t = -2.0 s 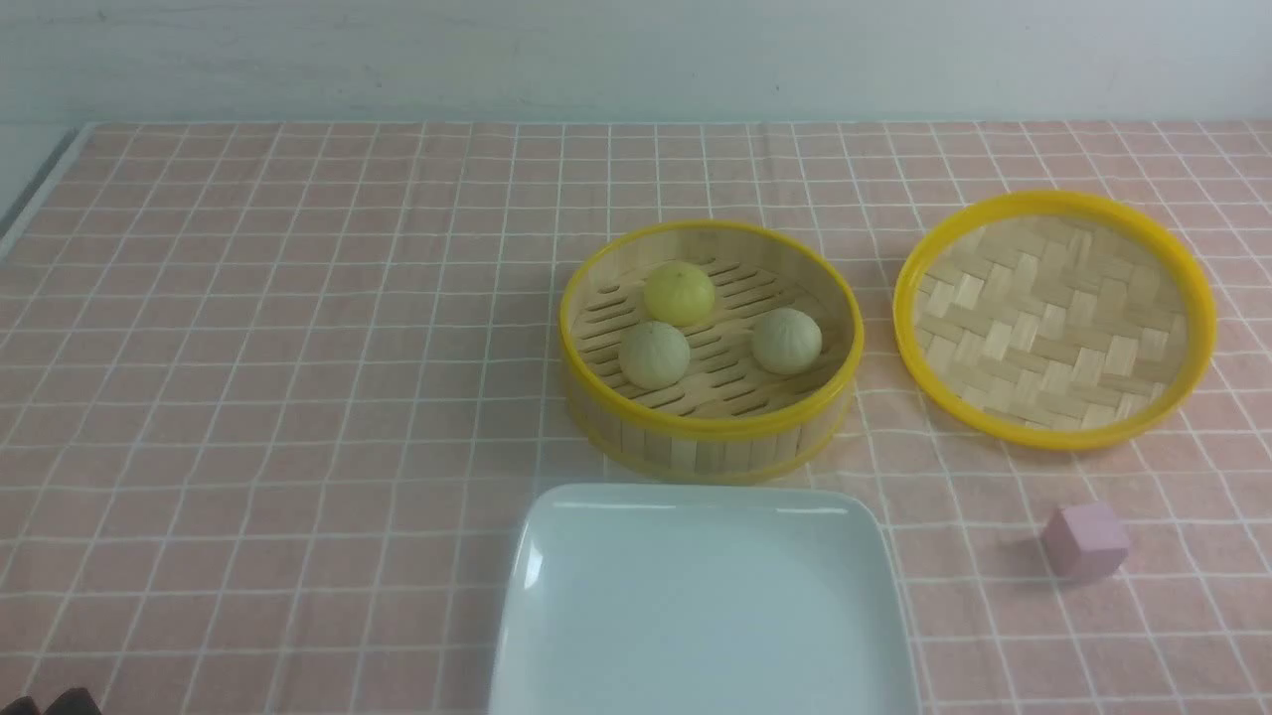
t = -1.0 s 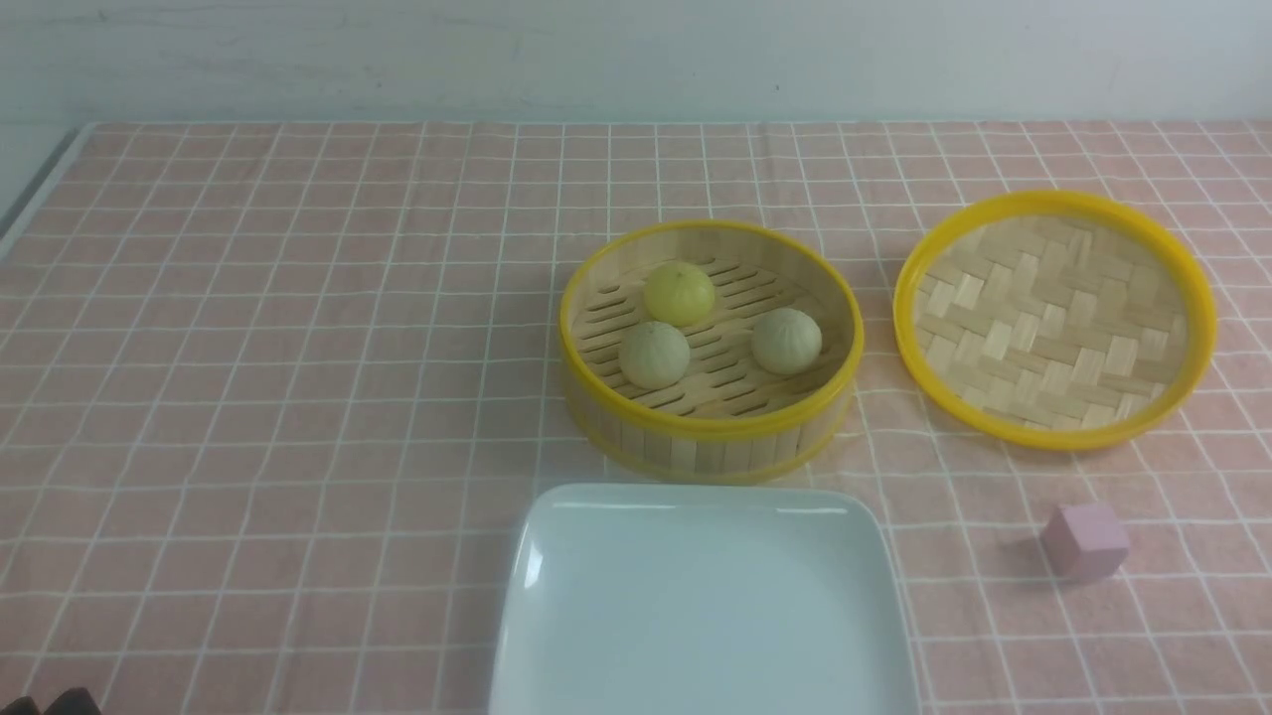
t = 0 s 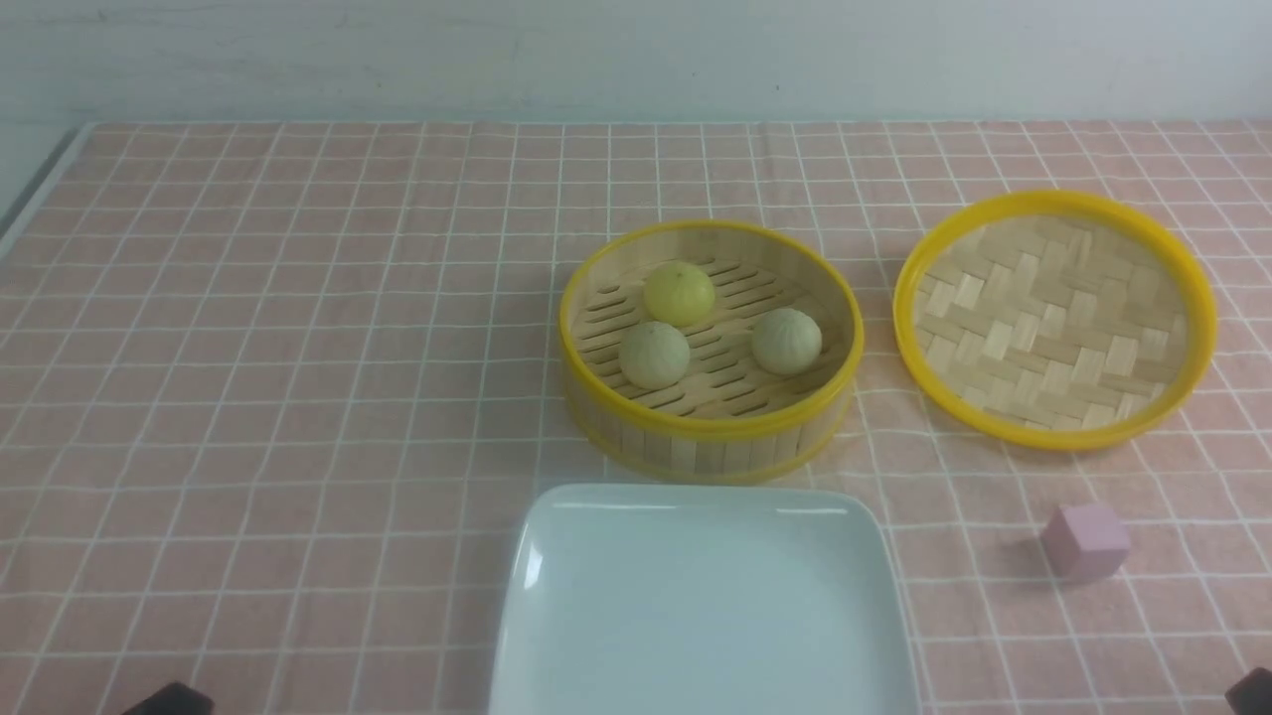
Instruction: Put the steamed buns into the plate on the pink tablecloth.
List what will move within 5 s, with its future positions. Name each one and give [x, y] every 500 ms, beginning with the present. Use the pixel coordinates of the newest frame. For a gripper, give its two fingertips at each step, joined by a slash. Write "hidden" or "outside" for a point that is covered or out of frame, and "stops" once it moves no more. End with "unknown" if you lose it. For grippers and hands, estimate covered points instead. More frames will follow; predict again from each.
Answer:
white steamed bun: [785, 340] [785, 340] [784, 342] [782, 344] [807, 344] [833, 458] [811, 642] [806, 657] stops
white steamed bun: [654, 353] [654, 353] [654, 353] [654, 353] [654, 353] [654, 353] [654, 353] [654, 353] [654, 353] [654, 348] [653, 321]
robot's left gripper: outside/[186, 706] outside outside outside outside outside outside outside [362, 507]/[362, 507] [596, 404]/[617, 400] [627, 314]/[685, 317]
robot's right gripper: [1247, 693]/outside outside [998, 478]/[1011, 478] [795, 328]/[838, 320] [757, 338]/[761, 336] [868, 519]/[870, 518] [797, 594]/[808, 587] [885, 532]/[925, 496] outside outside outside

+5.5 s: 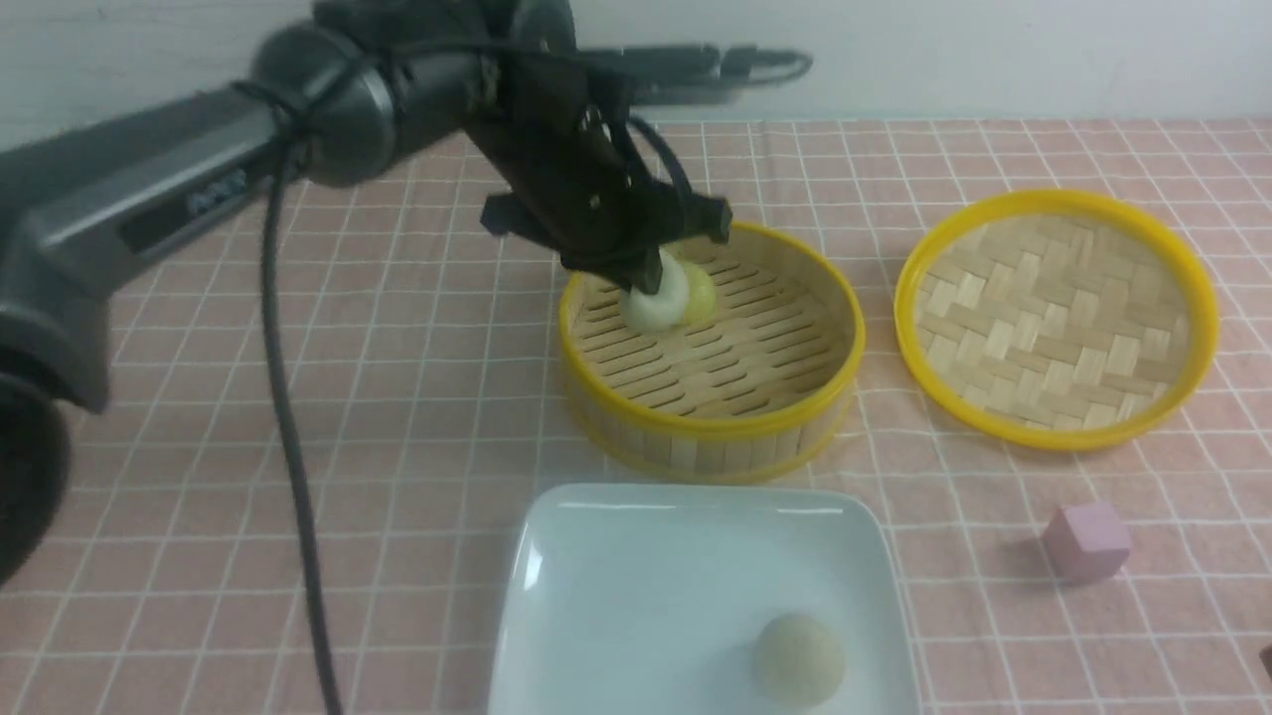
white steamed bun: [652, 294] [660, 520] [692, 588] stops
yellow steamed bun: [678, 294] hidden hidden hidden [682, 294] [636, 248] [580, 552] [612, 691] [592, 685] [584, 689] [578, 691]
robot's left gripper: [649, 285]/[653, 285] [650, 489]/[657, 490] [685, 521]/[744, 531] [664, 313]/[672, 312] [652, 280]/[695, 278] [631, 210]/[635, 211] [573, 507]/[577, 508] [618, 665]/[631, 668] [584, 614]/[659, 635] [578, 594]/[655, 617] [594, 589]/[648, 605]
robot's right gripper: outside [1269, 682]/outside [1265, 689]/outside [1264, 691]/outside [1259, 686]/outside [1256, 687]/outside [1255, 691]/outside outside outside outside outside

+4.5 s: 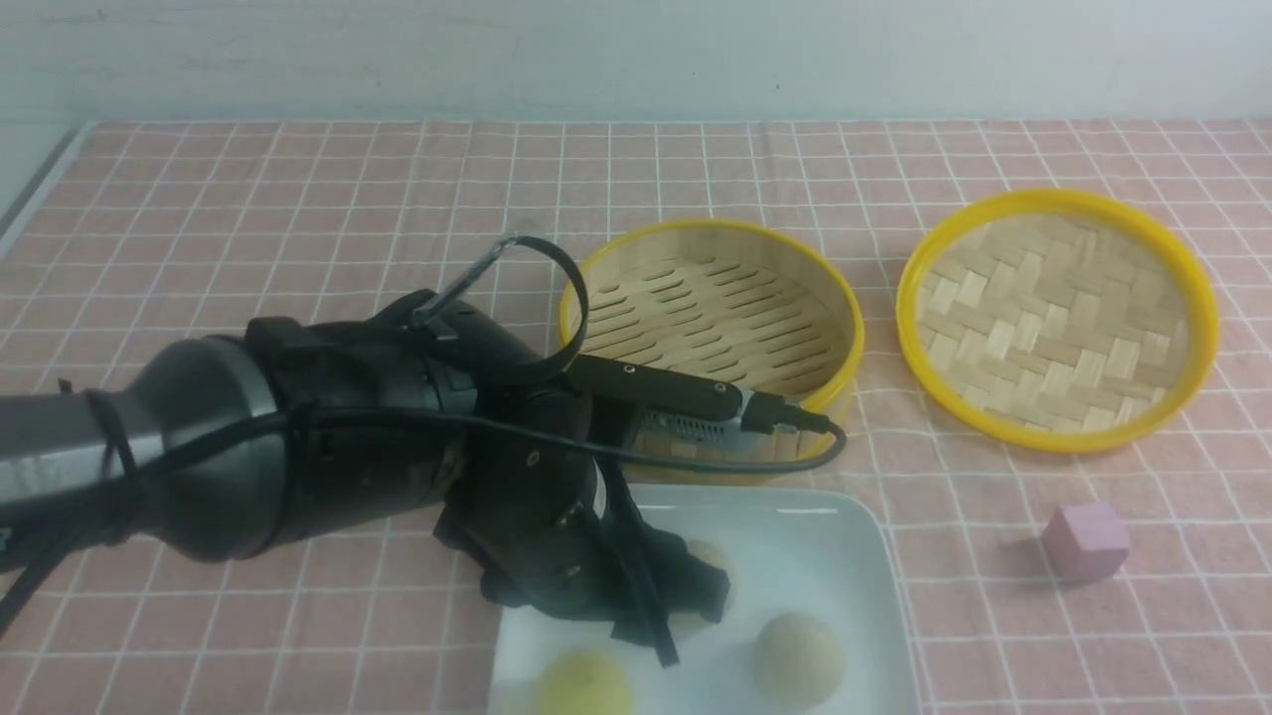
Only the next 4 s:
robot's left gripper: [578, 594]/[655, 617] [594, 589]/[648, 605] [605, 558]/[605, 558] [343, 480]/[343, 480] [316, 557]/[317, 557] [298, 619]/[301, 620] [135, 625]/[143, 626] outside outside

